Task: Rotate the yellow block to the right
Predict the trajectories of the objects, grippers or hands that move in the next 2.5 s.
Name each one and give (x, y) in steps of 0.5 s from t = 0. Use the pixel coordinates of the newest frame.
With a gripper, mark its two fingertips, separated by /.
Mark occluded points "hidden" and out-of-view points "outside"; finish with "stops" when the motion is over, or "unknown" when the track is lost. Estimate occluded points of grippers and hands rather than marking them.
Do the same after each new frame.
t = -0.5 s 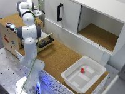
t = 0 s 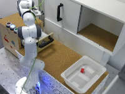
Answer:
gripper: (32, 19)/(29, 20) (30, 21)/(27, 20) (31, 21)/(29, 21) (31, 21)/(30, 20) (32, 19)/(28, 17) (34, 18)/(28, 16)

